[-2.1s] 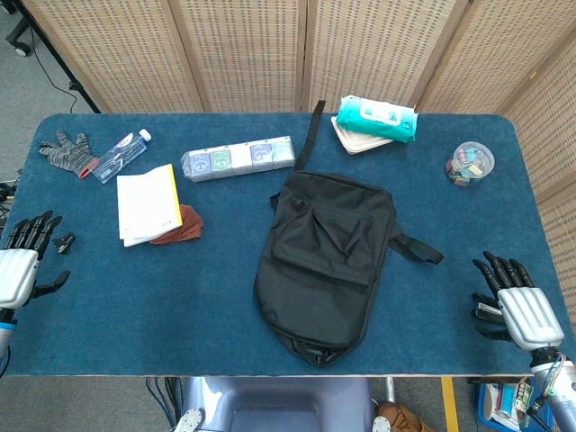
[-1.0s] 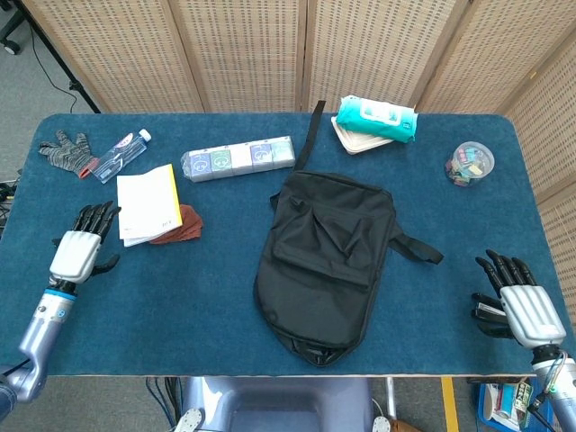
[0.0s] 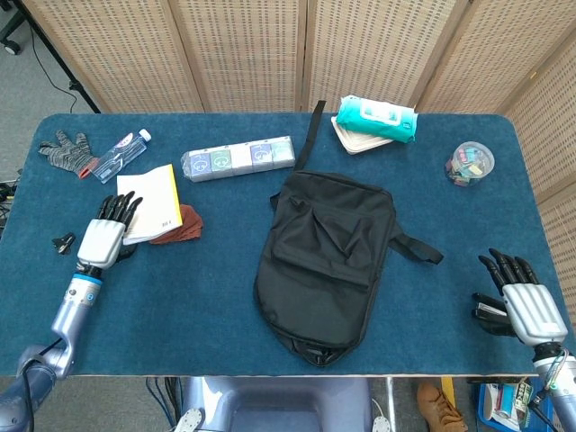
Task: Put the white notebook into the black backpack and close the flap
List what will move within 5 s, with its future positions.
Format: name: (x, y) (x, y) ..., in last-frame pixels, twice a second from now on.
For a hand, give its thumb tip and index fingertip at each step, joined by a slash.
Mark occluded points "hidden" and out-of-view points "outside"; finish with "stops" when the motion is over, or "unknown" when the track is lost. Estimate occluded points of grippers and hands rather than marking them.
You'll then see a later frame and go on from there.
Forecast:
white notebook with yellow spine: (148, 204) (148, 203) (148, 201) (143, 199) (138, 195) (135, 190) (131, 185) (125, 183) (124, 185) (124, 188) (138, 193)
left robot hand: (136, 245)/(142, 198) (135, 240)/(143, 211) (134, 232)/(139, 221) (130, 221)/(135, 212) (123, 197)/(130, 188) (118, 180)/(126, 171) (112, 172)/(120, 162) (105, 170)/(113, 160) (103, 170)/(111, 162) (102, 173)/(111, 165) (112, 182)/(122, 175)
right robot hand: (480, 322)/(479, 257) (479, 323)/(478, 257) (478, 324)/(476, 258) (467, 328)/(462, 263) (429, 329)/(416, 264) (391, 338)/(373, 273) (352, 344)/(330, 289) (326, 337)/(299, 299) (323, 329)/(303, 298) (323, 313)/(316, 294) (306, 290)/(298, 269)

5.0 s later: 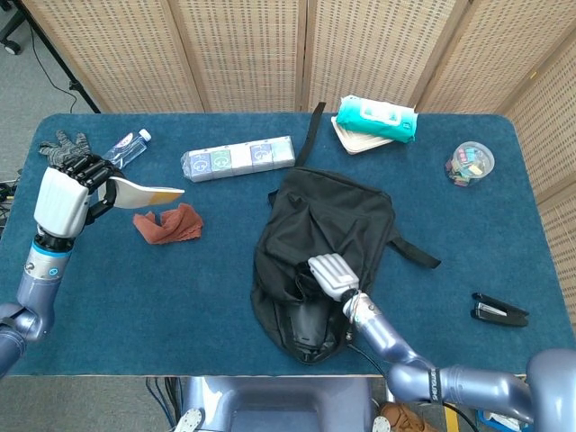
white notebook with yellow spine: (138, 193) (157, 205) (190, 236) (245, 261) (292, 282) (302, 289) (285, 288) (275, 283) (272, 249) (272, 246) (279, 248)
black backpack: (320, 260) (300, 244) (298, 239) (298, 239) (298, 239) (298, 239) (298, 239) (298, 239) (296, 233) stops
left robot hand: (112, 182)/(122, 175) (131, 195)/(142, 190) (163, 228)/(175, 220) (219, 253)/(231, 244) (270, 273)/(282, 264) (282, 279)/(294, 271) (263, 280)/(275, 274) (251, 280)/(262, 275) (252, 247)/(260, 240) (256, 245)/(264, 236) (230, 251)/(257, 220)
right robot hand: (306, 290)/(298, 269) (283, 259)/(275, 234) (303, 229)/(295, 203) (311, 225)/(303, 200) (319, 221)/(311, 197) (328, 217)/(320, 193) (332, 214)/(324, 189) (333, 212)/(325, 188) (333, 212)/(326, 189) stops

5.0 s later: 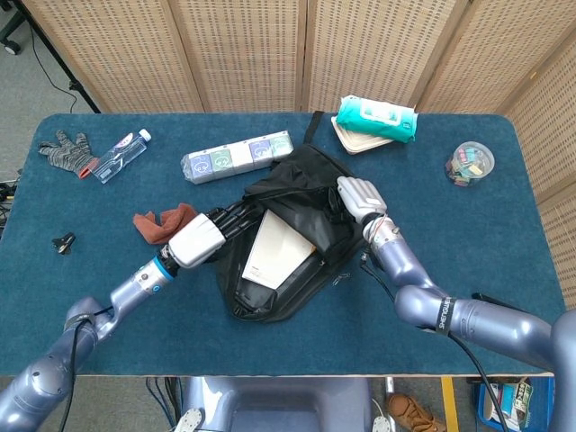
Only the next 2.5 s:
left robot hand: (230, 251)/(257, 220) (169, 222)/(182, 180) (135, 207)/(139, 157) (122, 203)/(122, 152) (110, 217)/(104, 166) (95, 235)/(83, 183)
right robot hand: (337, 214)/(329, 190) (326, 233)/(313, 207) (318, 261)/(293, 220) (322, 284)/(297, 229) (370, 294)/(352, 232) (428, 287)/(406, 227)

